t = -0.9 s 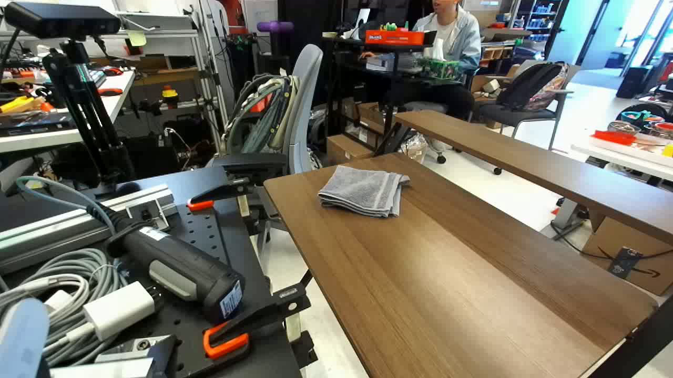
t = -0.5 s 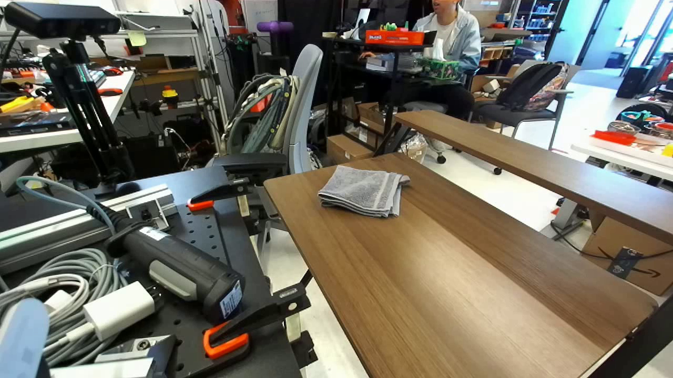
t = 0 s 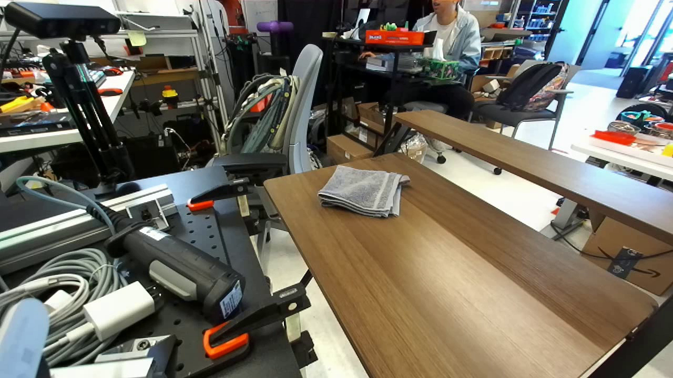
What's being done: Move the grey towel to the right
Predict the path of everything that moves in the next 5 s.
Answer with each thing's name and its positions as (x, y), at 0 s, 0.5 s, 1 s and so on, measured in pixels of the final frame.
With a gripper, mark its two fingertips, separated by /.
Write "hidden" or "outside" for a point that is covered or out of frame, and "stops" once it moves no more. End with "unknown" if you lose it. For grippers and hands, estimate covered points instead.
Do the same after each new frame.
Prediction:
grey towel: (364, 191) (364, 191) (364, 191) (364, 191) (364, 191) (365, 191) (368, 192) (377, 197) (405, 218) (423, 240) (439, 258)
gripper: outside outside (293, 62)/(278, 62) (330, 112)/(312, 108) (358, 163)/(341, 151) (360, 180)/(344, 165) (367, 194)/(352, 178) (378, 201)/(363, 185) (406, 227)/(391, 206) (437, 265)/(422, 236) (432, 252)/(412, 222)

